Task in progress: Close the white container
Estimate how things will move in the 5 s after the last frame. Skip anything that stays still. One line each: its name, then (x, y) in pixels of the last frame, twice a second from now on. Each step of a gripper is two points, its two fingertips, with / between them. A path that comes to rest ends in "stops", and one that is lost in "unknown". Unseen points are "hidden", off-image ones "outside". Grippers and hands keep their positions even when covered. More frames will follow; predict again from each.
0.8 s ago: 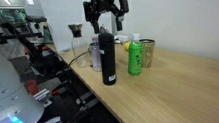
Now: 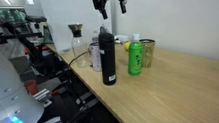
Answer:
white container's hinged lid: (105, 33) (105, 33) (105, 33) (105, 33) (105, 33) (105, 33) (104, 33) (103, 34) (100, 36) (98, 40) (96, 42)
black robot gripper: (106, 19)/(124, 13) (107, 20)/(123, 17) (108, 23)/(120, 21) (110, 26)/(115, 25) (110, 29)/(112, 28) (108, 31)/(110, 30) (108, 32)/(109, 30) (107, 31)/(109, 30) (105, 31)/(107, 29) (103, 31)/(105, 30) (101, 32)/(103, 31)

